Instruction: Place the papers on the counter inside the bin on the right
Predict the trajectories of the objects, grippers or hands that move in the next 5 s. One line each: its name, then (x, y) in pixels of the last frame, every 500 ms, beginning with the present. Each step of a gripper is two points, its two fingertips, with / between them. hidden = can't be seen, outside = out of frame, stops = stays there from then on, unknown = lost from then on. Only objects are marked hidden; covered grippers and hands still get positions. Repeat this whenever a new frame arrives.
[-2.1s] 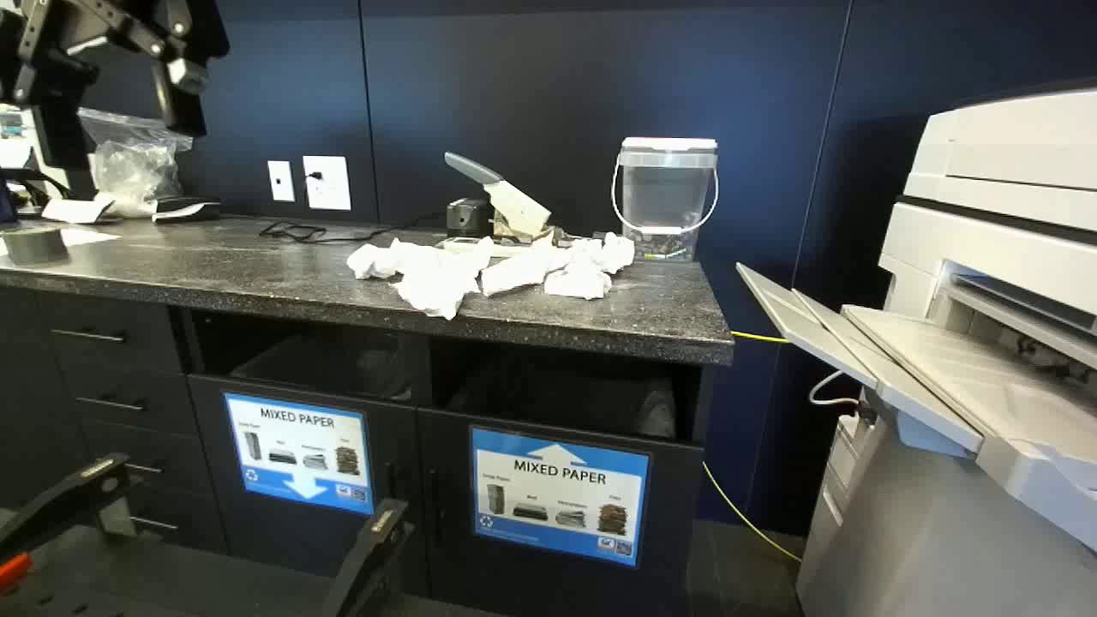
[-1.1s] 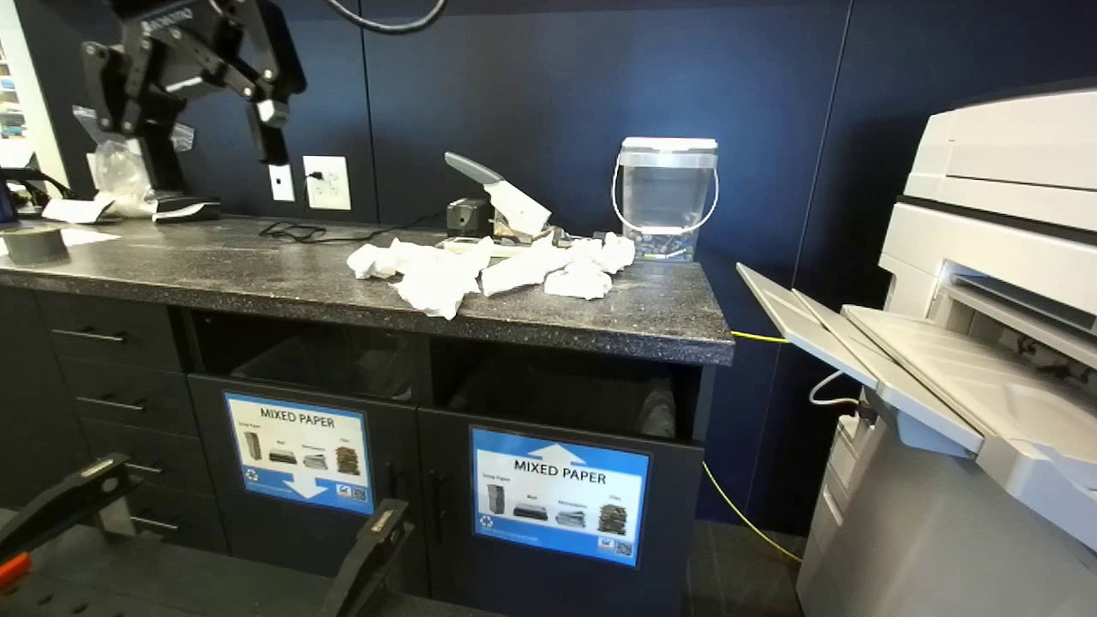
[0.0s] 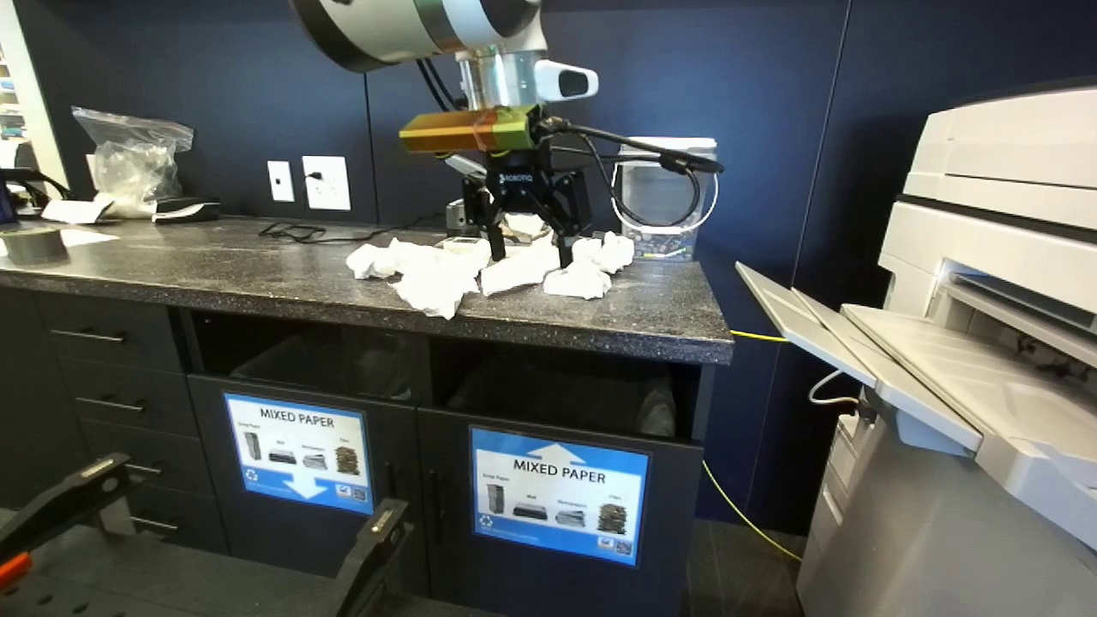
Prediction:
small crumpled white paper: (578, 281) (578, 281) (578, 281) (577, 281) (574, 279) (578, 279) (576, 280) (571, 282) (555, 298) (538, 314) (514, 341)
gripper: (566, 264)/(503, 259) (581, 279)/(529, 267) (597, 273)/(549, 262) (601, 275)/(555, 264) (603, 287)/(557, 277) (599, 292)/(573, 288) (586, 292)/(578, 292) (582, 299)/(573, 298) (571, 314)/(561, 314) (548, 340)/(538, 339) (529, 368)/(518, 366)

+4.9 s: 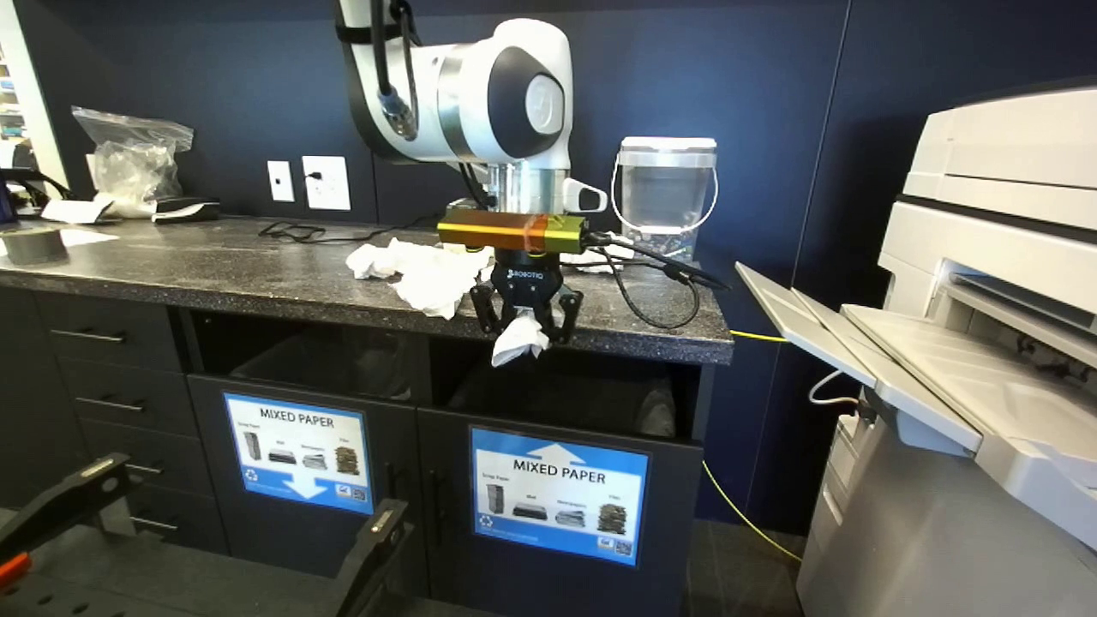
small crumpled white paper: (519, 338) (478, 360) (469, 392) (491, 417) (514, 409) (530, 411) (540, 414) (546, 412) (548, 413) hidden hidden
gripper: (532, 365)/(521, 363) (495, 382)/(483, 380) (476, 405)/(465, 403) (511, 426)/(502, 424) (539, 404)/(531, 402) (552, 404)/(544, 401) (561, 396)/(555, 393) (563, 394)/(555, 391) (574, 399)/(541, 384) (573, 401)/(528, 383) (573, 398)/(526, 383)

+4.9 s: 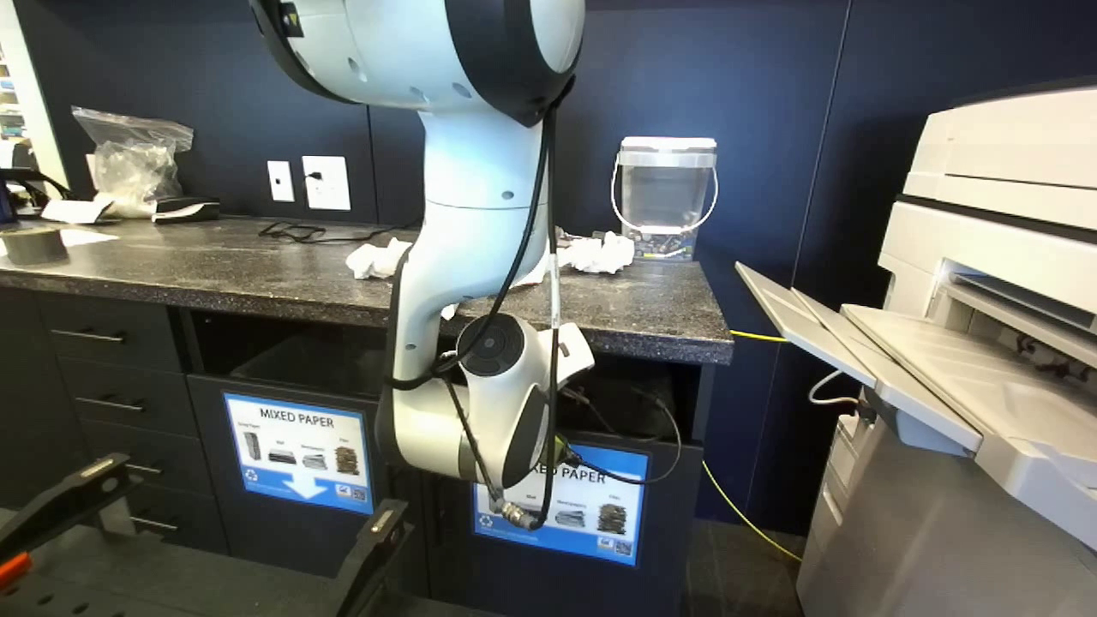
gripper: (572, 399)/(526, 383) (569, 400)/(517, 388) (549, 385)/(493, 379) (513, 317)/(452, 324) (470, 235)/(408, 245) (444, 219)/(384, 230) (458, 233)/(400, 243) (460, 255)/(402, 262) (465, 266)/(408, 275) (465, 276)/(407, 285) (459, 284)/(401, 292)

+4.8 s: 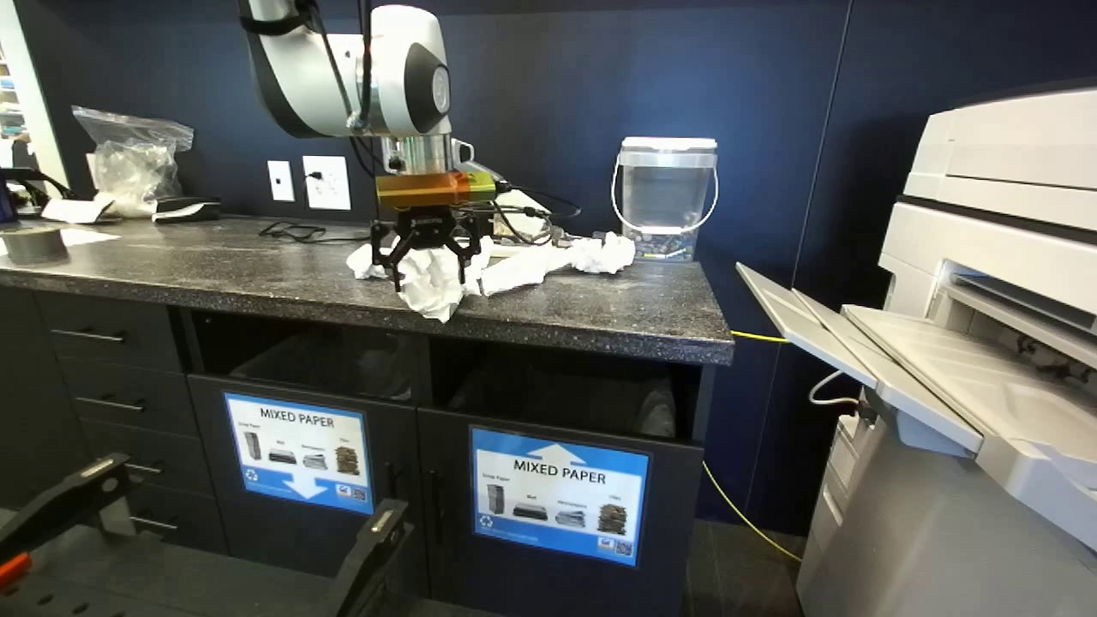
large crumpled white paper: (434, 284) (432, 286) (428, 290) (445, 297) (461, 304) (476, 348) (491, 397) (514, 422) (521, 402) (527, 384) (538, 386)
gripper: (460, 281)/(402, 289) (457, 291)/(400, 298) (447, 299)/(422, 303) (447, 302)/(441, 303) (474, 312)/(466, 313) (490, 366)/(481, 367) (498, 402)/(488, 403) (511, 436)/(501, 435) (516, 399)/(507, 397) (515, 396)/(507, 392) (529, 397)/(521, 393)

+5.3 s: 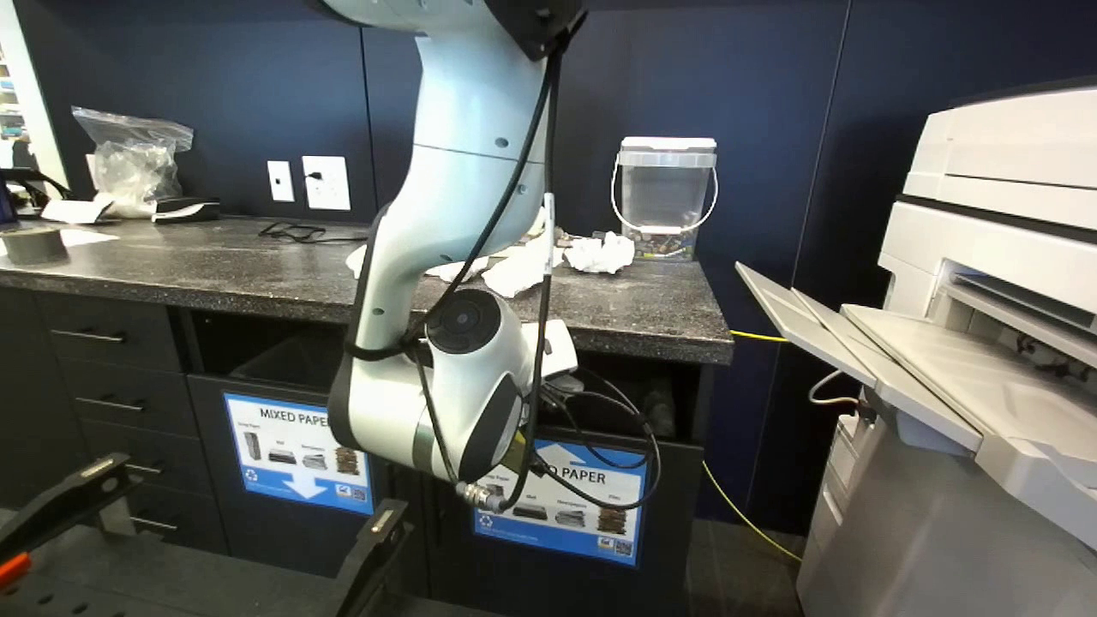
gripper: (533, 398)/(526, 394) (538, 391)/(532, 387) (544, 393)/(522, 382) (552, 393)/(507, 373) (558, 381)/(508, 366) (557, 378)/(502, 369) (560, 367)/(499, 369) (590, 265)/(529, 280) (597, 219)/(542, 238) (616, 219)/(568, 239) (634, 231)/(591, 252)

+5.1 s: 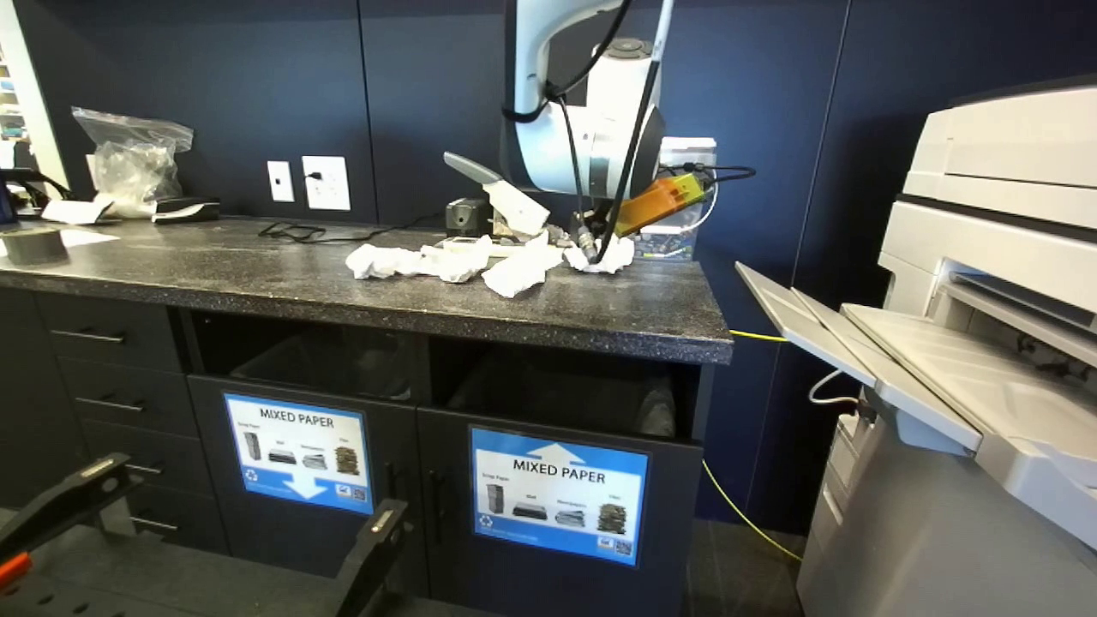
crumpled white paper wad: (602, 254) (602, 254) (602, 254) (608, 254) (605, 257) (603, 257) (602, 257) (609, 259) (616, 263) (618, 278) (620, 290)
gripper: (633, 232)/(592, 252) (631, 230)/(594, 252) (624, 234)/(591, 257) (616, 240)/(586, 262) (612, 246)/(581, 268) (614, 253)/(584, 274) (608, 262)/(595, 271) (611, 269)/(607, 272) (617, 275)/(613, 278) (618, 288)/(612, 291) (601, 308)/(594, 310)

